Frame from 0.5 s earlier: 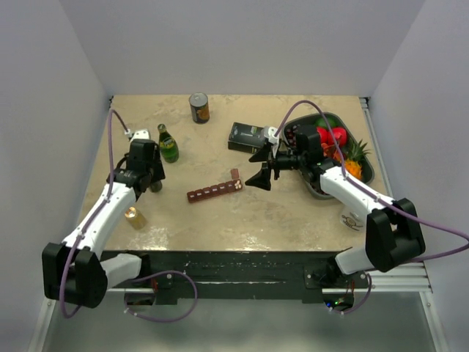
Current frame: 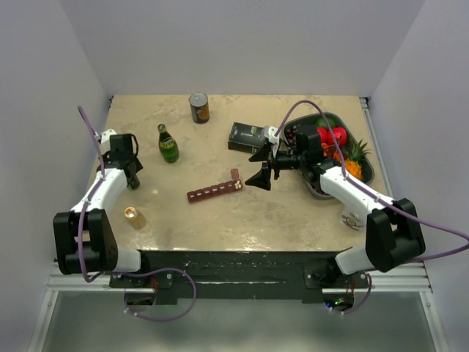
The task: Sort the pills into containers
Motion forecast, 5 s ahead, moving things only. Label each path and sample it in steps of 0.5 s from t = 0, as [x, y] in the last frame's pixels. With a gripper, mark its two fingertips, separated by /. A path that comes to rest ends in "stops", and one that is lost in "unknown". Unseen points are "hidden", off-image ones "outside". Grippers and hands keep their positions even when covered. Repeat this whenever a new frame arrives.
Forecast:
dark red weekly pill organizer: [215, 191] [215, 191] [215, 191] [215, 191] [215, 191] [215, 191] [215, 191] [224, 199] [229, 204] stops
robot's left gripper: [119, 175]/[131, 167] [113, 172]/[136, 159] [185, 167]/[204, 178] [202, 182]/[213, 202] [204, 189]/[212, 210] [205, 184]/[212, 203] [205, 185]/[210, 198] [213, 193]/[215, 203] [220, 201]/[221, 211] stops
robot's right gripper: [245, 182]/[248, 160] [245, 182]/[249, 160] [247, 184]/[251, 162] [249, 185]/[252, 164] [249, 187]/[252, 166] [249, 187]/[252, 167] [248, 188]/[251, 168] [245, 177]/[250, 167] [252, 172]/[252, 172] [250, 181]/[250, 181] [249, 186]/[249, 186]

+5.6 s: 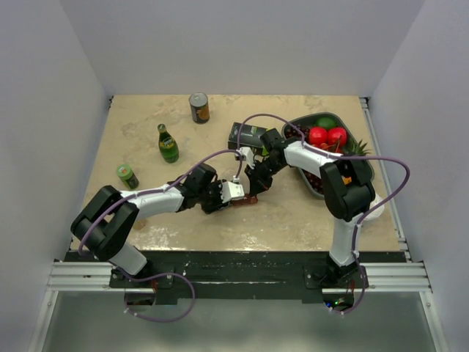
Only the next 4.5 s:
robot's left gripper: [220, 198]/[222, 208] [220, 197]/[222, 207] [220, 197]/[223, 207] [221, 197]/[223, 207] [221, 196]/[223, 206] [222, 196]/[224, 206] [222, 195]/[224, 205] [222, 195]/[225, 205] [220, 190]/[226, 208] [217, 180]/[226, 203]
robot's right gripper: [251, 195]/[251, 195] [253, 195]/[253, 195] [252, 196]/[252, 196] [251, 196]/[251, 196] [254, 195]/[254, 195] [253, 196]/[253, 196] [254, 192]/[254, 192] [255, 194]/[255, 194] [266, 175]/[267, 172] [272, 169]/[274, 161]

